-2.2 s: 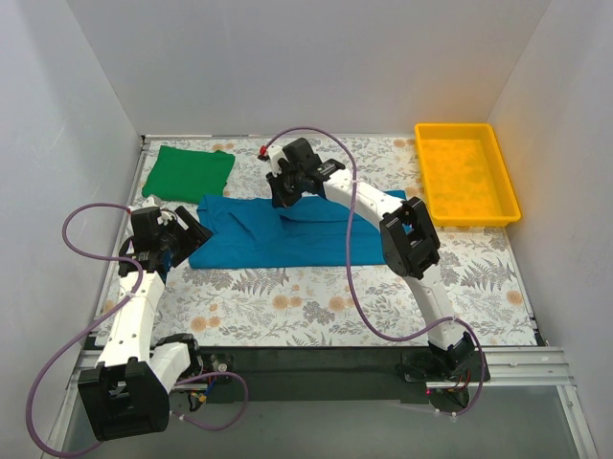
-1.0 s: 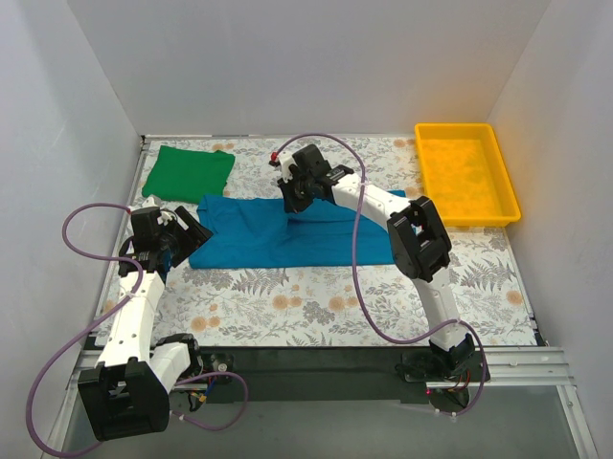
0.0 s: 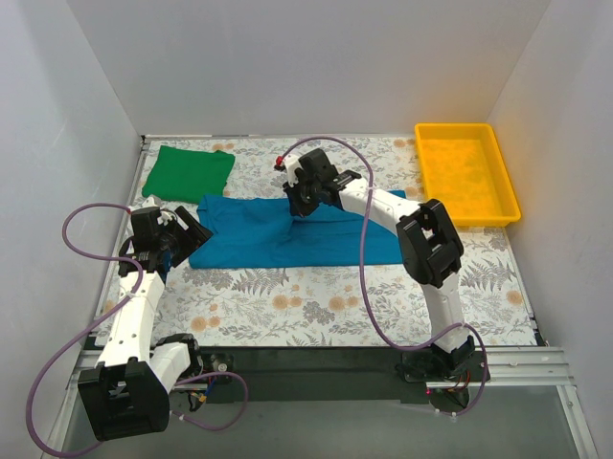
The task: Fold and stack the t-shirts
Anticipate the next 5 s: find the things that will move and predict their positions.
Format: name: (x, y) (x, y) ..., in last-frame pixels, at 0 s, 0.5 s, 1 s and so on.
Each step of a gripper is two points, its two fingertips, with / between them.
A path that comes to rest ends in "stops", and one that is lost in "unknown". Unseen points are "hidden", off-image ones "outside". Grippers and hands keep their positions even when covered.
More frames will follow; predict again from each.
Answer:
blue t-shirt: (301, 232) (301, 232) (301, 232) (301, 232) (301, 232) (301, 232) (301, 232) (303, 234) (310, 241) (312, 247) (314, 254)
robot's left gripper: (191, 248)/(210, 232) (192, 249)/(210, 232) (192, 248)/(210, 232) (192, 248)/(210, 232) (203, 262)/(219, 243) (202, 277)/(213, 255) (198, 278)/(208, 256) (196, 277)/(206, 255) (197, 275)/(207, 253) (207, 266)/(218, 248) (210, 247)/(223, 233)
robot's right gripper: (292, 212)/(292, 212) (295, 215)/(295, 215) (297, 216)/(297, 215) (310, 217)/(319, 197) (355, 263)/(356, 237) (377, 270)/(376, 249) (380, 268)/(379, 258) (380, 261)/(380, 261) (390, 288)/(390, 288) (399, 311)/(392, 294) (373, 272)/(369, 248)

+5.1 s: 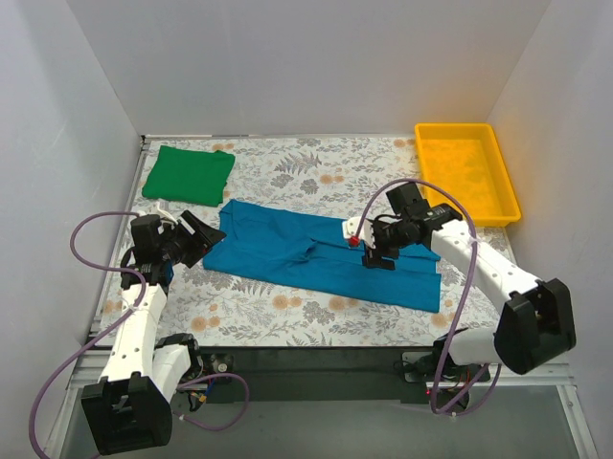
blue t-shirt: (315, 255) (315, 255) (315, 255) (315, 255) (325, 251) (346, 241) (368, 231) (374, 229) (374, 229) (362, 226) (343, 222)
robot's left gripper: (210, 247)/(224, 233) (211, 246)/(224, 233) (211, 246)/(225, 234) (211, 247)/(225, 234) (211, 247)/(225, 234) (215, 248)/(228, 235) (234, 255)/(242, 242) (277, 223)/(285, 212) (297, 202)/(302, 196) (286, 201)/(287, 199) (246, 204)/(259, 193)
robot's right gripper: (366, 267)/(363, 243) (321, 223)/(326, 205) (300, 214)/(312, 207) (294, 216)/(301, 212) (300, 215)/(300, 215) (360, 185)/(361, 185) (355, 181)/(374, 169) (389, 212)/(411, 192) (400, 219)/(419, 199) (399, 220)/(417, 199) (375, 249)/(382, 224)

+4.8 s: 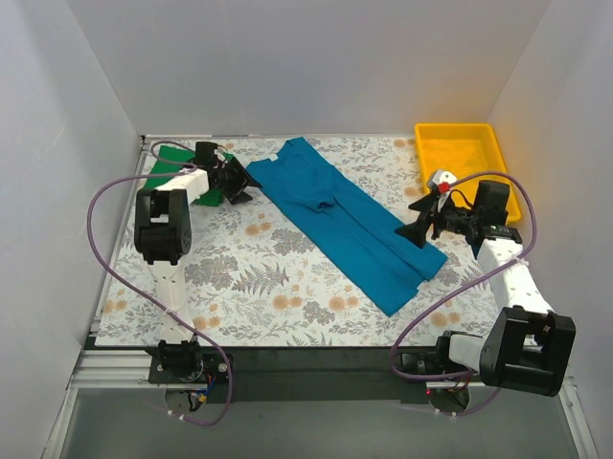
blue t-shirt: (344, 222) (341, 222) (341, 222) (341, 222) (338, 225) (333, 230) (329, 236) stops
robot's left gripper: (252, 198)/(261, 188) (214, 197)/(241, 188) (250, 256)/(271, 249) (286, 288)/(307, 285) (279, 278)/(301, 274) (274, 276)/(297, 272) (256, 277)/(281, 271) (279, 285)/(301, 285) (313, 315)/(331, 337) (330, 322)/(343, 349) (333, 319)/(344, 342)
robot's right gripper: (394, 229)/(407, 207) (366, 287)/(367, 258) (375, 305)/(374, 275) (378, 297)/(381, 268) (366, 303)/(367, 285) (357, 291)/(357, 291) (326, 316)/(322, 301) (358, 291)/(354, 259) (386, 288)/(390, 256) (395, 302)/(395, 268) (401, 307)/(398, 277)

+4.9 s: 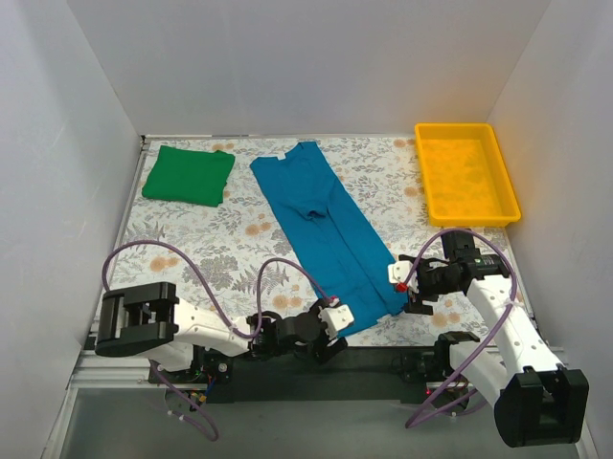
blue t-shirt: (329, 236) (329, 236) (329, 236) (329, 236) (329, 236) (327, 238) (326, 239) (324, 234) (322, 227) (321, 223) (318, 215)
robot's left gripper: (332, 321)/(343, 345) (340, 314)/(349, 335) (344, 316)/(351, 332) (343, 322)/(344, 325) (342, 325)/(343, 328) (338, 327)/(339, 330) (339, 328)/(341, 330) (330, 297)/(332, 299) (324, 282)/(325, 284) (318, 275)/(320, 277) (309, 255)/(311, 257)
robot's right gripper: (401, 307)/(398, 276) (403, 307)/(400, 278) (403, 308)/(401, 279) (407, 311)/(403, 283) (407, 315)/(402, 297) (400, 304)/(400, 304) (400, 306)/(400, 306) (389, 273)/(389, 273) (380, 256)/(380, 256) (376, 249)/(376, 249) (368, 228)/(368, 228)

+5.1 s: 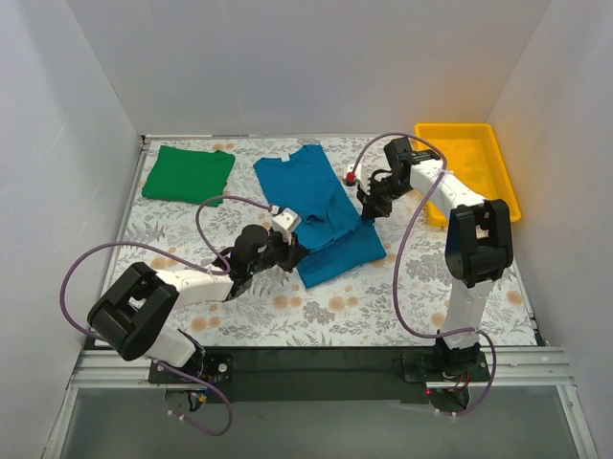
blue t-shirt: (317, 213) (313, 207) (312, 206) (311, 206) (311, 206) (311, 206) (311, 206) (324, 226) (338, 253) (335, 251) (330, 236)
robot's left gripper: (307, 249)/(308, 250) (295, 221)/(297, 222) (293, 220)/(294, 220) (279, 207)/(295, 211) (280, 207)/(296, 218) (300, 260)/(308, 277) (301, 261)/(305, 269) (313, 277)/(313, 279) (326, 339)/(327, 342) (305, 252)/(307, 253) (287, 220)/(289, 221)
robot's right gripper: (362, 219)/(362, 219) (346, 195)/(346, 195) (344, 195)/(344, 195) (338, 193)/(345, 182) (358, 229)/(359, 206) (366, 251)/(361, 230) (364, 245)/(362, 235) (368, 253)/(368, 253) (396, 307)/(396, 307) (361, 230)/(361, 230) (343, 200)/(343, 200)

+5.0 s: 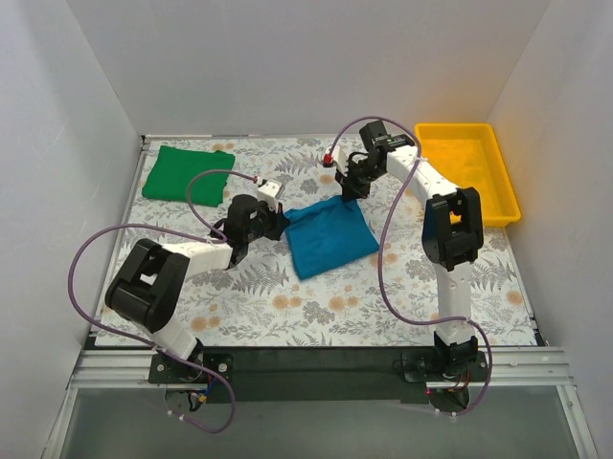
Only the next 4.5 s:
robot's left gripper: (288, 220)/(290, 221) (287, 217)/(289, 218) (272, 199)/(291, 202) (273, 213)/(291, 212) (288, 225)/(300, 223) (294, 219)/(305, 216) (293, 218)/(300, 216) (286, 205)/(301, 202) (241, 216)/(268, 210) (259, 259)/(280, 246)
robot's right gripper: (343, 200)/(343, 200) (343, 199)/(343, 199) (344, 189)/(352, 180) (346, 206)/(347, 203) (344, 200)/(352, 192) (345, 200)/(351, 195) (357, 195)/(357, 195) (358, 198)/(374, 186) (385, 215)/(406, 192) (392, 246)/(410, 223)

